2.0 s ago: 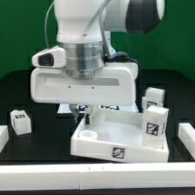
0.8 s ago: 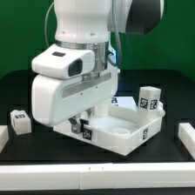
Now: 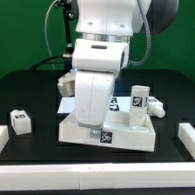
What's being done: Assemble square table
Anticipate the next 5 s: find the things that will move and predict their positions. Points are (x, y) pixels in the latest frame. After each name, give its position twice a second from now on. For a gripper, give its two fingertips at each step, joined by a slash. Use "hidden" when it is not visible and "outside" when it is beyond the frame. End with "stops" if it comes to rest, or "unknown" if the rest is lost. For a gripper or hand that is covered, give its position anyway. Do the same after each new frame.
white square tabletop: (107, 130) (119, 135) (131, 140) (143, 144) (148, 146) stops
white table leg: hidden (88, 108) (98, 111) (108, 114) (113, 115) stops
white table leg: (139, 106) (142, 109) (154, 111) hidden hidden (168, 115) stops
gripper: (96, 135)/(96, 134) (116, 145)/(116, 144) (118, 149)/(118, 148) (141, 159)/(140, 158) (143, 160)/(142, 159) (150, 144)/(148, 134) (148, 110)/(158, 104) (141, 90)/(166, 86) (145, 78)/(174, 77) (145, 74)/(167, 72) (146, 82)/(170, 80)

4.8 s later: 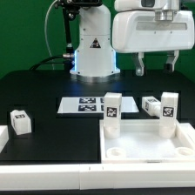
white table leg: (153, 106) (153, 106) (153, 106) (153, 105) (153, 102) (143, 99) (136, 101) (129, 104) (119, 106) (109, 108) (84, 107)
gripper: (145, 75)/(167, 72) (149, 91)/(172, 88) (144, 106)/(168, 103) (145, 110)/(168, 106) (151, 105)/(159, 103) (144, 101)/(148, 97) (138, 105)/(135, 99) (134, 105)/(127, 101) (130, 106)/(120, 103) (114, 108)/(102, 106) (88, 107)/(76, 106)

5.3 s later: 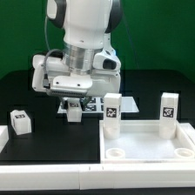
white table leg: (74, 110) (72, 111) (72, 112) (68, 112) stops
gripper: (79, 109)/(67, 109) (76, 112)/(64, 111) (79, 113)/(56, 110) (79, 100)/(55, 90) (77, 100)/(58, 88) (61, 100)/(58, 88) (58, 99)/(62, 88) (46, 94)/(66, 87) (49, 95)/(77, 93) (59, 97)/(87, 98) (58, 102)/(86, 101)

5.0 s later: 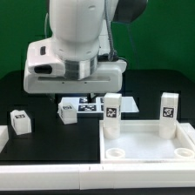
white square tabletop: (148, 147) (148, 147) (148, 147) (148, 147) (148, 147) (148, 147) (147, 147) (144, 145) (141, 144) stops
white table leg: (112, 116) (112, 116) (112, 116) (112, 116) (112, 116) (112, 116) (112, 115) (113, 113) (113, 111) stops
white table leg: (68, 112) (68, 112) (68, 112) (68, 112) (68, 112) (68, 112) (67, 112) (66, 112) (65, 112) (65, 112) (63, 112)
gripper: (58, 102)/(86, 101) (59, 102)/(87, 101) (58, 101)/(86, 101) (57, 111)/(84, 108) (60, 112)/(87, 110) (51, 113)/(77, 112) (51, 112)/(77, 111) (42, 112)/(70, 111) (47, 113)/(75, 113) (47, 113)/(75, 113) (51, 113)/(69, 113)

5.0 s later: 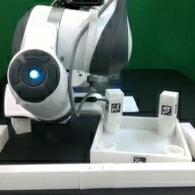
white table leg: (63, 112) (62, 112) (62, 86) (62, 90) (65, 79) (98, 79) (124, 80) (131, 88) (156, 96) (161, 107) (171, 117)
gripper: (51, 113)/(69, 113) (54, 113)/(66, 113) (54, 92)/(67, 91) (55, 89)/(68, 88) (56, 76)/(72, 75) (75, 75)/(92, 74) (109, 71)/(127, 70) (115, 76)/(133, 75) (149, 87)/(167, 85) (152, 101)/(169, 100) (160, 106)/(177, 105)

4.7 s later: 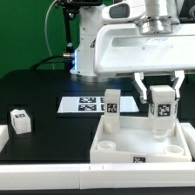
white table leg: (162, 112) (177, 120) (178, 121) (176, 123) (176, 125) (175, 129) (176, 132) stops
gripper: (151, 102)/(168, 101) (167, 109)/(183, 108) (171, 110)/(187, 109) (163, 112)/(180, 112) (166, 113)/(183, 112) (166, 117)/(182, 116) (167, 121)/(183, 120) (159, 117)/(193, 115) (164, 118)/outside (155, 123)/(193, 117) (166, 121)/(183, 119)

